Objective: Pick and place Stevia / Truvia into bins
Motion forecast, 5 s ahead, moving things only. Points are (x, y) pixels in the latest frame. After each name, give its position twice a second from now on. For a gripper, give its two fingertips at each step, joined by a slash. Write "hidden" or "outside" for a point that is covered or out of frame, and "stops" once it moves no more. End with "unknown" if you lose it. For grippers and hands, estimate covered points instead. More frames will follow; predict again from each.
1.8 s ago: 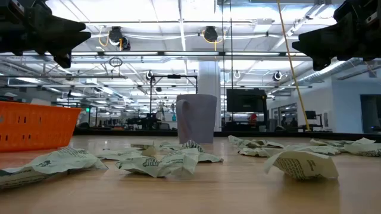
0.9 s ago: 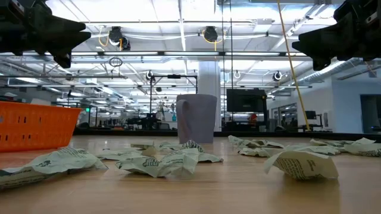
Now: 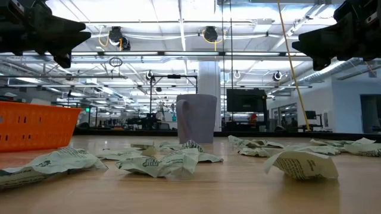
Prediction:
robot's left gripper: (90, 32)/(85, 25) (90, 32)/(85, 25) (90, 32)/(85, 25) (90, 32)/(85, 25) (90, 33)/(85, 25) (91, 33)/(86, 27) (97, 13)/(93, 10) (146, 23)/(144, 18) (161, 16)/(161, 11) (162, 16)/(162, 10) (163, 12)/(164, 7)
robot's right gripper: (299, 47)/(293, 53) (299, 47)/(293, 53) (299, 47)/(293, 53) (299, 47)/(293, 53) (299, 47)/(293, 53) (295, 50)/(291, 55) (295, 40)/(291, 45) (293, 33)/(289, 37) stops

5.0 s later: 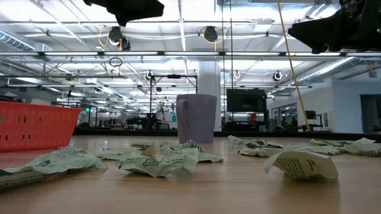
small green sweetener packet: (142, 146) (142, 146) (142, 146) (142, 146) (142, 146) (142, 146) (142, 146) (142, 146) (142, 146) (142, 146) (141, 138)
robot's left gripper: (163, 12)/(164, 7) (165, 6)/outside (165, 6)/outside (173, 15)/(175, 8) (179, 33)/(181, 27) (178, 32)/(179, 26) (174, 48)/(176, 42) (175, 37)/(177, 30) (159, 86)/(156, 84) (153, 130)/(148, 133) (147, 146)/(145, 147)

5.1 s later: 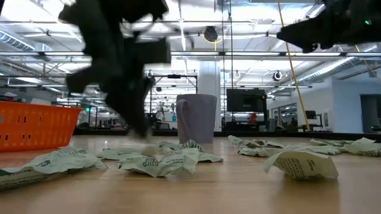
small green sweetener packet: (141, 135) (94, 65) (18, 99) hidden hidden hidden hidden hidden hidden hidden hidden
crumpled green sweetener packet: (169, 147) (169, 147) (169, 147) (169, 147) (169, 147) (157, 148) (152, 147) (82, 62) (46, 92) hidden hidden
robot's left gripper: (148, 131)/(147, 131) (94, 62)/(94, 61) (24, 101)/(24, 101) (32, 104)/(30, 102) (57, 103)/(56, 102) (99, 56)/(98, 53) (109, 39)/(107, 35) (108, 24)/(107, 22) (105, 4)/outside (105, 6)/(106, 1) (103, 11)/(100, 1)
robot's right gripper: (277, 35)/(274, 39) (214, 76)/(215, 78) (183, 115)/(185, 116) (169, 132)/(171, 132) (170, 135)/(173, 135) (170, 149)/(173, 148) (158, 161)/(158, 160) (81, 52)/(81, 52) (52, 91)/(52, 91) (47, 85)/(57, 85) (119, 40)/(123, 42)

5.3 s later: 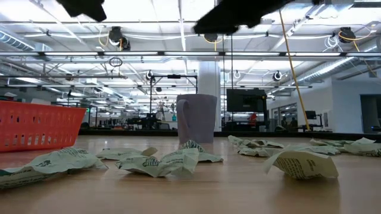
crumpled green sweetener packet: (79, 159) (81, 160) (85, 162) (64, 120) (28, 69) hidden hidden hidden hidden hidden hidden
crumpled green sweetener packet: (36, 170) (36, 170) (36, 170) (36, 170) (36, 170) (36, 170) (36, 170) (32, 170) (30, 168) (27, 123) (21, 58)
robot's left gripper: (105, 19)/(96, 2) (75, 130)/(59, 125) (79, 160)/(66, 164) (83, 81)/(83, 80) (27, 66)/(27, 66) outside (54, 40)/(53, 32) (103, 44)/(100, 29) (53, 175)/(36, 180) (44, 165)/(42, 165) (9, 63)/(9, 63)
robot's right gripper: (196, 25)/(194, 30) outside outside outside/(229, 4) outside outside outside stops

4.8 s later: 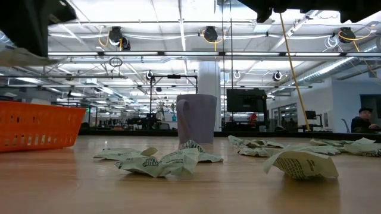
crumpled green sweetener packet: (126, 154) (126, 154) (126, 154) (126, 154) (126, 154) (116, 118) (106, 81) (74, 55) (33, 81) hidden hidden
robot's left gripper: (42, 60)/(42, 60) outside (8, 117)/(5, 119) (29, 118)/(27, 121) (117, 68)/(119, 65) (136, 140)/(135, 140) (127, 150)/(126, 150) (73, 60)/(72, 60) (33, 84)/(33, 84) (43, 91)/(44, 90) (85, 72)/(85, 70)
robot's right gripper: outside outside outside outside outside outside outside outside outside/(229, 4) outside/(229, 4) (233, 7)/(230, 13)

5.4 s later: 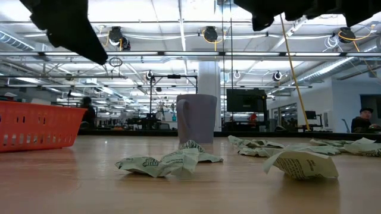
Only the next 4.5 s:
crumpled green sweetener packet: (198, 153) (198, 153) (198, 152) (135, 94) (82, 63) (60, 68) hidden hidden hidden hidden
green Stevia packet with logo: (158, 164) (158, 164) (158, 164) (158, 164) (158, 164) (158, 164) (158, 164) (158, 164) (155, 162) (137, 143)
robot's left gripper: (107, 63)/(108, 59) (120, 67)/(122, 65) (119, 68)/(121, 66) (124, 62)/(126, 59) outside (126, 2)/outside (122, 8)/(124, 3) (126, 25)/(127, 20) (142, 30)/(144, 24) (144, 18)/(146, 11)
robot's right gripper: outside/(231, 0) (178, 93)/(170, 95) (190, 154)/(186, 151) (136, 71)/(136, 72) (63, 75)/(63, 75) (59, 65)/(66, 68) (69, 34)/(76, 40) (190, 42)/(182, 56) (183, 126)/(171, 126) (158, 163)/(157, 161)

